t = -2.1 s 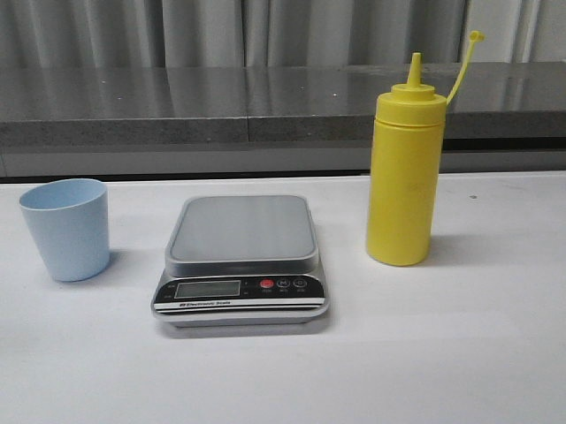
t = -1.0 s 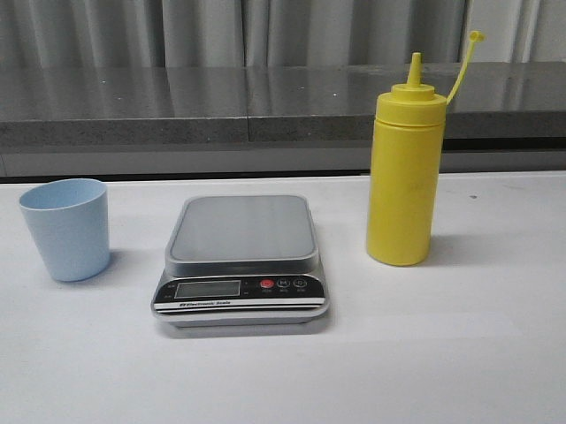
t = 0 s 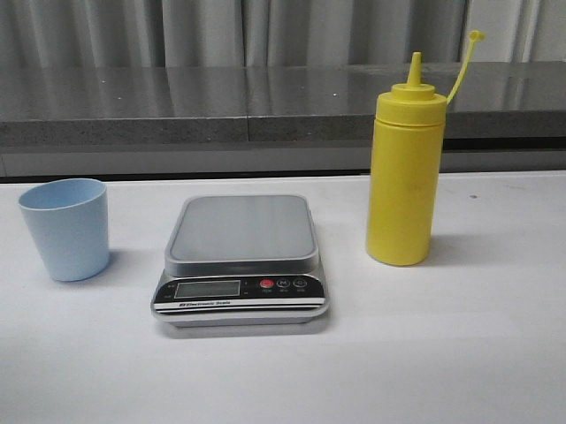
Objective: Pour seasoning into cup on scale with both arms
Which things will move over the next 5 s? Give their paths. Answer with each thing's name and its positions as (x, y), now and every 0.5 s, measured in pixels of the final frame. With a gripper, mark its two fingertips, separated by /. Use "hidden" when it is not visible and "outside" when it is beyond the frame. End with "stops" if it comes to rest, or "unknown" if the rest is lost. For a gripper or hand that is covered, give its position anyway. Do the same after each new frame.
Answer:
light blue cup: (68, 230) (68, 230) (68, 230) (68, 230) (69, 225) (73, 213) (127, 189) (214, 159) (237, 174) (241, 189) (241, 189)
robot's left gripper: outside outside outside/(17, 174) outside/(33, 207) outside/(24, 213) (8, 216)/(11, 216) (40, 116)/(42, 115) (160, 114)/(163, 114) (193, 157)/(196, 156) (181, 160)/(208, 157) (160, 91)/(176, 89)

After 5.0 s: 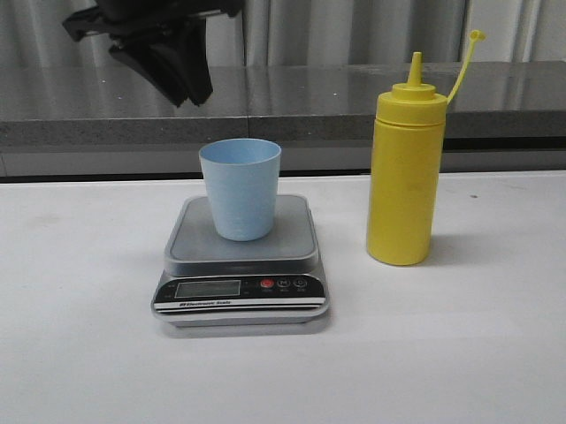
robot's left gripper: (160, 91)/(176, 89) (43, 31)/(59, 27) outside outside stops
robot's right gripper: outside outside outside outside outside outside outside outside (490, 125)/(563, 122) (423, 162)/(486, 150) (383, 150)/(441, 147)

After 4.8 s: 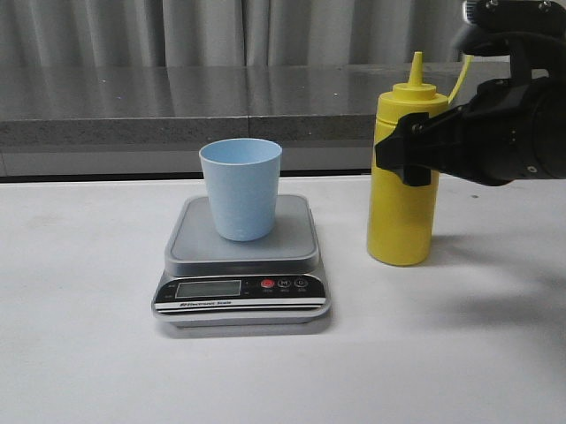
yellow squeeze bottle: (405, 172) (405, 172) (403, 172) (402, 166) (383, 142) (387, 137) (386, 123) (369, 110) (359, 101) (359, 83) (364, 72)
robot's right gripper: (395, 153)/(455, 145) (371, 157)/(427, 154) (372, 152)/(418, 150) (370, 146)/(416, 143) (348, 138)/(387, 117) (361, 156)/(386, 120) (363, 139)/(369, 91) (340, 135)/(333, 84) (343, 110)/(323, 60) (337, 127)/(317, 78) (330, 62)/(351, 14)

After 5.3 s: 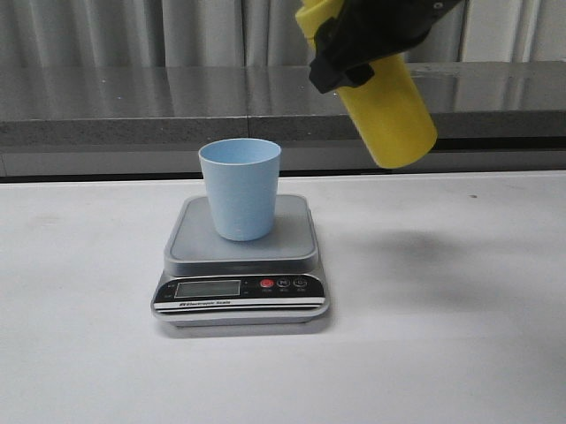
yellow squeeze bottle: (366, 78) (389, 117) (395, 148) (391, 154) (387, 160) (384, 165) stops
robot's right gripper: (329, 72)/(364, 41) (364, 89)/(409, 77) (363, 131)/(406, 122) (360, 140)/(403, 136) (355, 142)/(407, 137) (368, 140)/(422, 135) (409, 124)/(468, 119) (491, 72)/(497, 72) (549, 25)/(549, 25) outside outside

